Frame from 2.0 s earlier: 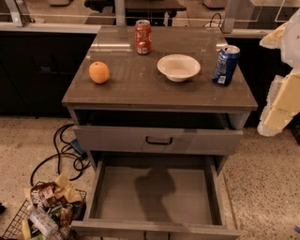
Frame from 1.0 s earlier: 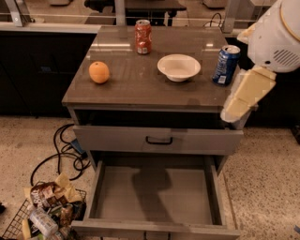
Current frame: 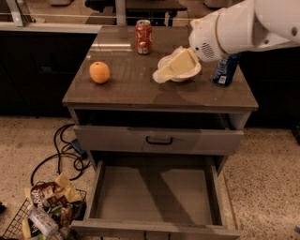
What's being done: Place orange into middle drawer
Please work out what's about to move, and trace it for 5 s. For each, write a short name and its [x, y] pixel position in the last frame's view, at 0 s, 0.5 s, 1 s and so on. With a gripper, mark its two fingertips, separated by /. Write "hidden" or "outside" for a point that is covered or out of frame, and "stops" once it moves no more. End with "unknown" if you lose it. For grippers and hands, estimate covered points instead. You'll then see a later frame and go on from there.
robot gripper with yellow fingers: [157, 78]/[192, 23] [142, 67]/[180, 16] [139, 64]/[178, 13] [123, 72]/[158, 28] [110, 76]/[142, 37] [100, 79]/[129, 43] [94, 83]/[122, 49] [87, 84]/[114, 54] [81, 82]/[105, 55] [82, 76]/[96, 60] [83, 74]/[92, 62]

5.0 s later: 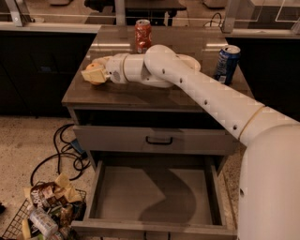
orange: [96, 74] [94, 74] [92, 75] [91, 75] [91, 75] [91, 75] [88, 76] [87, 77] [86, 77] [92, 77] [106, 77]
robot gripper with yellow fingers: [83, 74]/[92, 62] [81, 74]/[91, 62] [78, 76]/[91, 62] [75, 82]/[94, 60] [74, 90]/[103, 58] [75, 89]/[99, 62] [76, 81]/[87, 66] [75, 81]/[86, 67] [75, 81]/[84, 67] [80, 81]/[90, 67] [93, 81]/[105, 66]

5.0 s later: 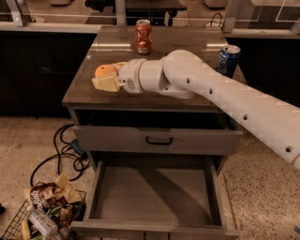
orange: [106, 77] [126, 97] [140, 118] [149, 150] [150, 157] [153, 177] [152, 189] [147, 189] [145, 189] [148, 190] [150, 192]
robot gripper with yellow fingers: [93, 81]/[105, 66] [113, 101]/[126, 85] [127, 124]/[140, 106] [137, 158]/[146, 139] [139, 164]/[147, 145] [143, 185]/[151, 166] [142, 197]/[150, 179] [139, 195]/[145, 180] [137, 195]/[143, 180] [140, 196]/[146, 182] [143, 198]/[150, 183]

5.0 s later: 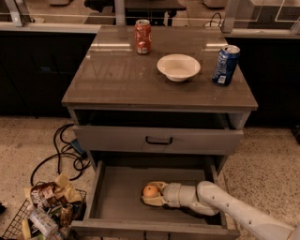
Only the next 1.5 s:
robot gripper with yellow fingers: [143, 198]/[150, 183] [142, 198]/[149, 183] [142, 198]/[148, 184] [141, 210]/[153, 178]

